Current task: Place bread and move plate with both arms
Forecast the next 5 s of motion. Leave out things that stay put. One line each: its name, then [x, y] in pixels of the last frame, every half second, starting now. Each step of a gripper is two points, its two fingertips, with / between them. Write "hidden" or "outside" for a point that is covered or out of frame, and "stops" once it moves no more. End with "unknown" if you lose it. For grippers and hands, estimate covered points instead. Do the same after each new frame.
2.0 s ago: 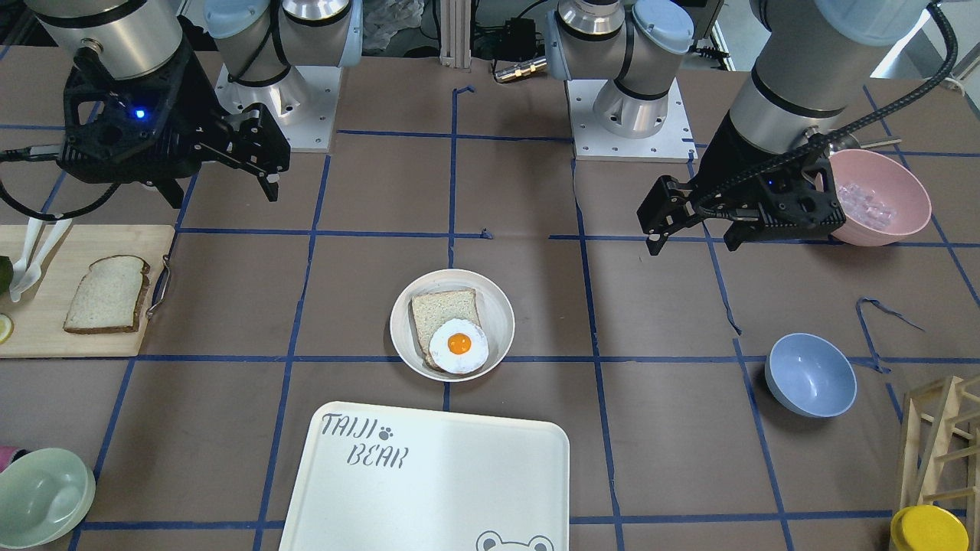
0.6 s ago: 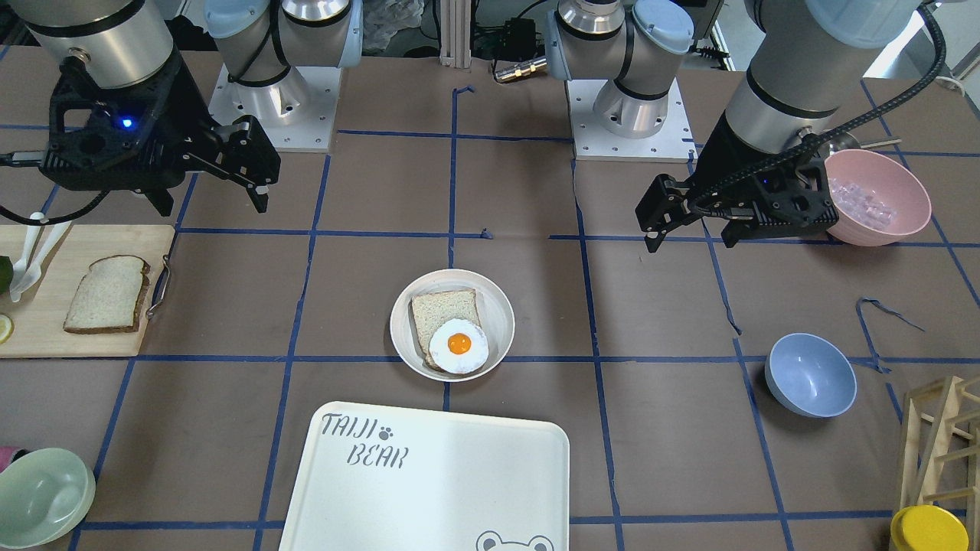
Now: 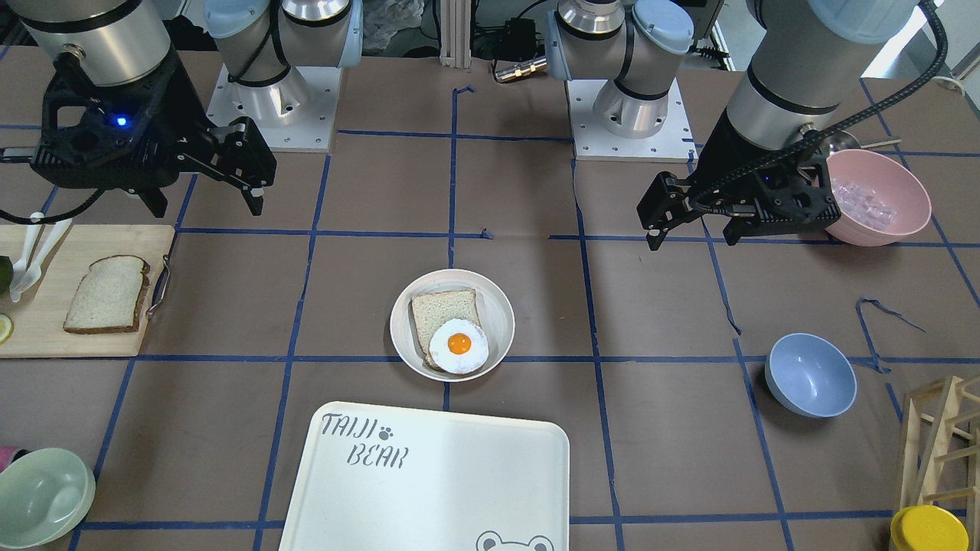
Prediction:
robot's right gripper: [257, 210]/[169, 212] [249, 210]/[159, 211] [254, 218]/[168, 217] [167, 231]/[87, 220] [141, 272]/[73, 258] [165, 283]/[126, 275] [147, 300]/[132, 298] [142, 303]/[125, 301] [145, 302]/[130, 300] [141, 301]/[138, 301] [124, 296]/[121, 295]

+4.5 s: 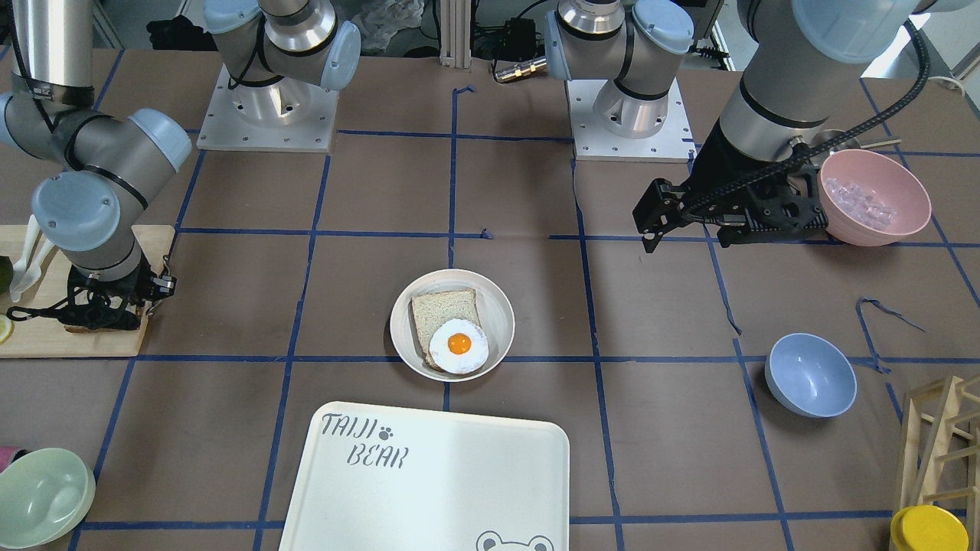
bread slice with dark crust: [107, 294] [91, 300] [76, 306] [189, 309] [308, 311] [419, 314] [429, 324] [440, 333] stops
robot's right gripper: [141, 301]/[138, 301] [124, 296]/[121, 295] [106, 299]/[103, 299] [182, 311]/[179, 310] [337, 306]/[334, 305] [448, 297]/[445, 297] [466, 310]/[464, 310] [466, 318]/[464, 318] [469, 319]/[465, 319] [485, 316]/[442, 316] [396, 287]/[325, 287]

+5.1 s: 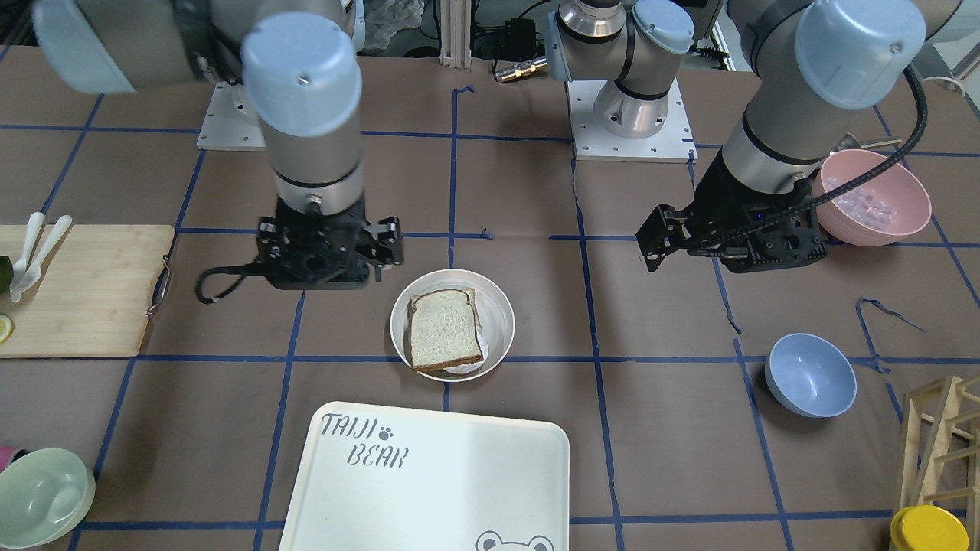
bread slice with dark crust: [444, 331] [444, 331] [444, 331] [445, 331] [448, 332] [452, 333] [455, 335] [460, 339] [455, 367] [438, 422] [421, 478]
round white plate: [452, 324] [452, 324] [452, 324] [453, 325] [455, 325] [457, 326] [462, 327] [470, 330] [467, 357] [450, 411] [433, 465]
pale bread slice: [446, 324] [446, 324] [446, 324] [446, 325] [449, 325] [451, 326] [456, 327] [464, 328] [461, 354] [444, 409] [427, 463]
fried egg: [459, 346] [459, 346] [459, 346] [460, 346] [463, 347] [466, 347] [470, 349] [477, 353] [474, 380] [459, 435] [445, 491]
robot's left gripper: [718, 259]/[653, 265] [654, 283]/[596, 289] [597, 309]/[543, 315] [557, 328]/[512, 332] [535, 327]/[502, 330] [525, 327]/[505, 329] [517, 328]/[512, 328] [531, 328]/[528, 328] [548, 341]/[545, 341] [538, 407]/[535, 407] [509, 481]/[506, 481]
robot's right gripper: [374, 274]/[301, 275] [283, 213]/[199, 212] [270, 223]/[185, 226] [260, 238]/[169, 243] [268, 219]/[179, 226] [272, 216]/[185, 223] stops

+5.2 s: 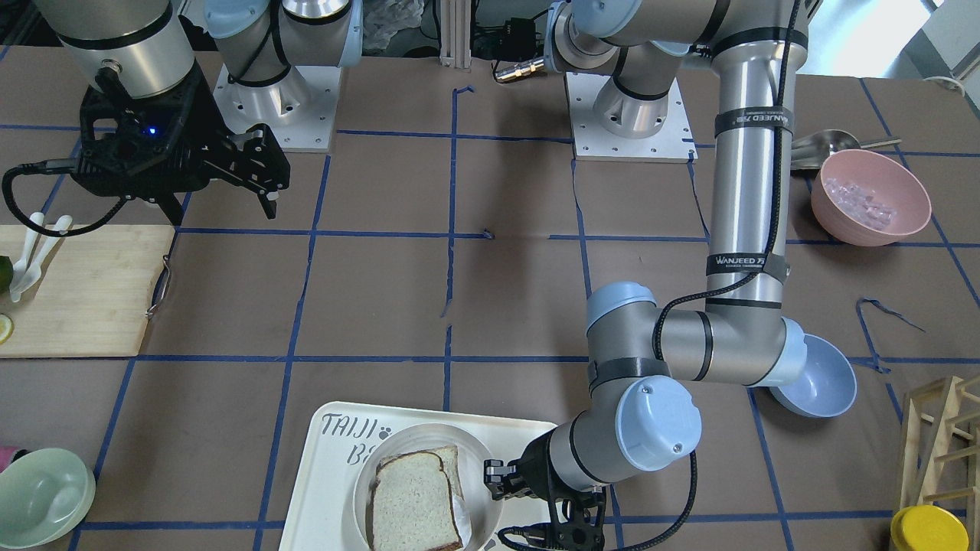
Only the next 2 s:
robot's left gripper: [501, 496]/[498, 496] [516, 497]/[484, 494] [588, 449]/[522, 447] [695, 345]/[622, 349] [711, 265]/[642, 270]

